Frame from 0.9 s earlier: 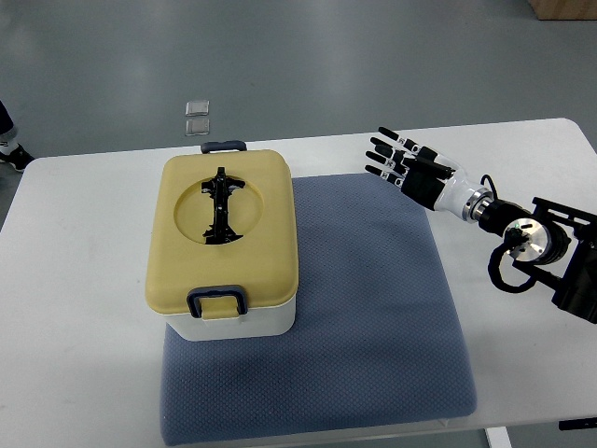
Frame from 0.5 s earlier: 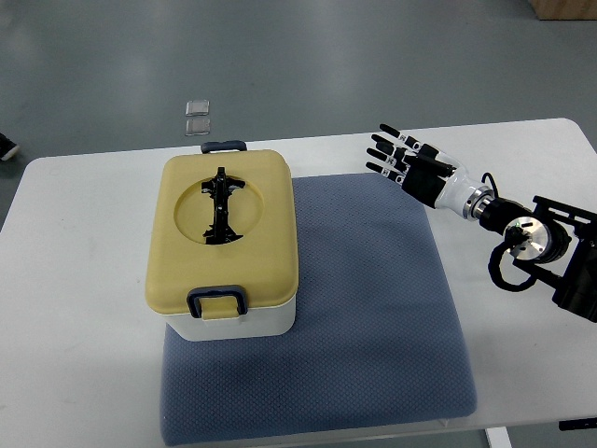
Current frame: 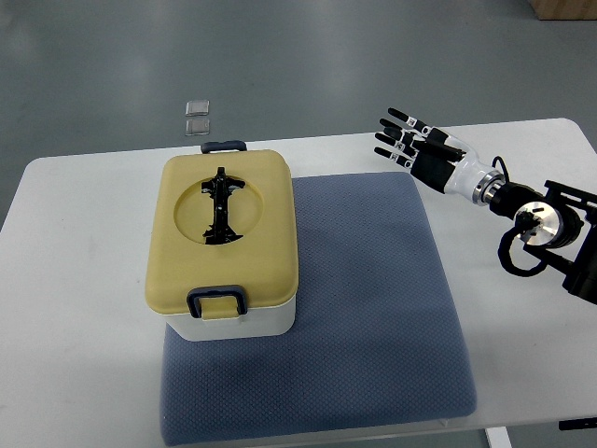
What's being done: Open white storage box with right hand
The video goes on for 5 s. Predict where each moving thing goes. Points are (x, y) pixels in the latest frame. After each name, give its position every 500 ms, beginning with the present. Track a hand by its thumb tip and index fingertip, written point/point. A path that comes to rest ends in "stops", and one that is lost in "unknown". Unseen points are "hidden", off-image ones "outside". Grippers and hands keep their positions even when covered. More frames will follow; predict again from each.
yellow lid with black handle: (222, 230) (222, 230) (222, 230) (222, 230) (222, 230) (222, 230) (222, 230) (221, 229) (210, 215) (306, 115) (431, 130)
right robot hand: (402, 142)/(388, 110) (388, 106)/(372, 56) (342, 129)/(291, 76) (302, 159)/(224, 114) (268, 199)/(180, 177) (249, 219)/(158, 210) (243, 212)/(186, 211) (229, 198)/(205, 208) (217, 175)/(188, 182) (326, 63)/(300, 63) (451, 89)/(427, 82)

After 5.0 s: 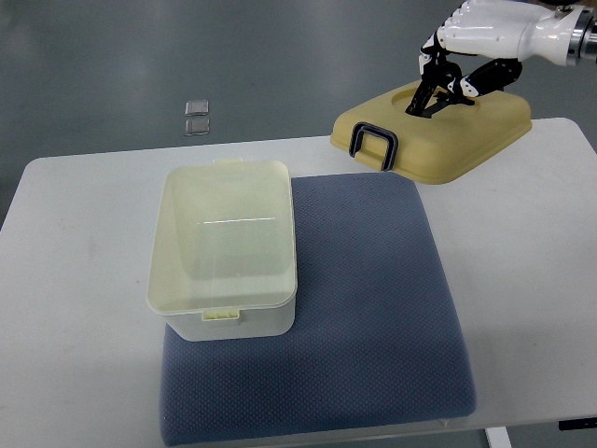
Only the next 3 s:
yellow lid with black handle: (432, 130) (409, 208) (403, 218) (397, 229) (392, 239) stops
right robot hand: (451, 89)/(428, 82) (436, 177)/(412, 175) (418, 157)/(400, 131) (401, 136)/(388, 87) (383, 116)/(376, 43) (394, 126)/(381, 75) (403, 133)/(384, 101)
left robot hand: outside outside outside outside (17, 178)/(26, 164) (13, 189)/(26, 164) (9, 198)/(26, 164)

